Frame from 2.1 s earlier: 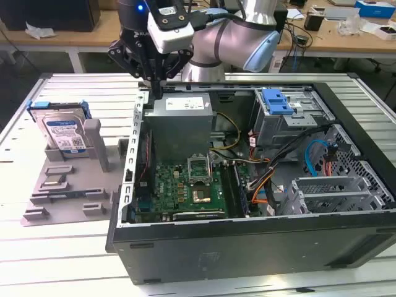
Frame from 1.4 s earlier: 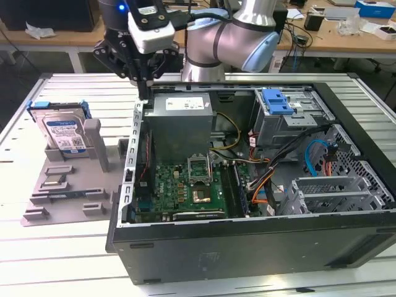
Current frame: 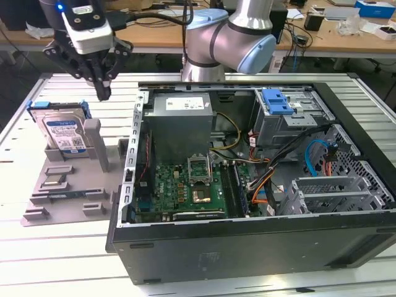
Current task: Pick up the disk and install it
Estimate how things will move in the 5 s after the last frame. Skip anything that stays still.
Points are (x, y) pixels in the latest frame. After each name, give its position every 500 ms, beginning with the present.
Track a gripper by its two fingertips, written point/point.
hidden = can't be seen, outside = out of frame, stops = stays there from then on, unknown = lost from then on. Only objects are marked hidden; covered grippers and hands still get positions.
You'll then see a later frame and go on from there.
gripper: (107, 98)/(106, 98) (97, 98)/(97, 98) (88, 99)/(87, 99) (78, 99)/(77, 99) (67, 99)/(66, 99) (51, 99)/(51, 99) (39, 99)/(38, 99) (31, 100)/(31, 100) (25, 100)/(25, 100) stops

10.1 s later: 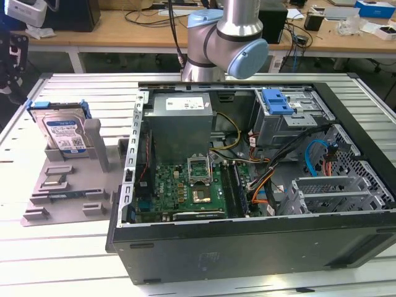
gripper: (22, 102)/(21, 103) (22, 102)/(21, 102) (21, 102)/(21, 102) (21, 102)/(21, 102) (24, 99)/(19, 106) (26, 96)/(16, 108) (28, 96)/(19, 108) (32, 96)/(24, 108) (37, 96)/(30, 107) (45, 92)/(39, 102) (50, 98)/(44, 108)

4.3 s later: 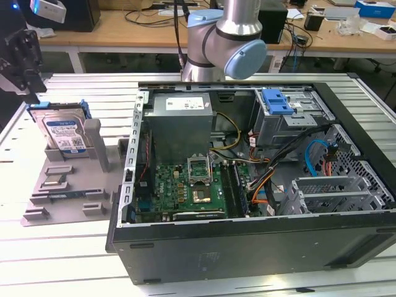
gripper: (42, 93)/(35, 103) (48, 95)/(43, 105) (52, 102)/(47, 113) (55, 108)/(50, 118) (54, 110)/(50, 120) (55, 113)/(50, 123) (56, 116)/(52, 126) stops

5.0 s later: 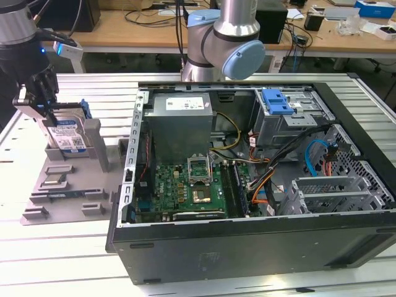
hard disk in blue caddy: (64, 130) (63, 125) (61, 119) (59, 114) (58, 109) (55, 102) (53, 95) (50, 90) (48, 83) (44, 74) (41, 64)
gripper: (57, 117)/(53, 125) (56, 116)/(52, 124) (54, 113)/(51, 121) (51, 105)/(47, 113) (48, 98)/(44, 106) (44, 90)/(40, 98) (40, 81)/(35, 89) (38, 76)/(33, 84) (35, 70)/(30, 78) (32, 63)/(26, 70) (29, 56)/(23, 63)

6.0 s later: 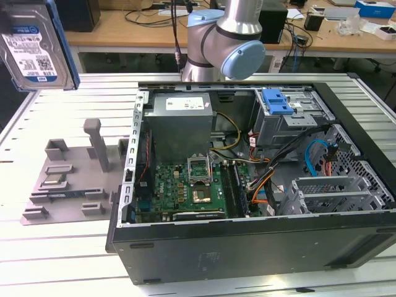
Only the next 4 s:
hard disk in blue caddy: (35, 45) (31, 35) (31, 35) (36, 35) (45, 35) (58, 35) (72, 36) (86, 36) (101, 36)
gripper: (16, 27)/(9, 34) (11, 17)/(4, 24) (11, 17)/(4, 23) (14, 17)/(7, 24) (25, 17)/(19, 24) (39, 17)/(33, 24) (54, 17)/(49, 24) (73, 18)/(68, 24) (89, 18)/(86, 25)

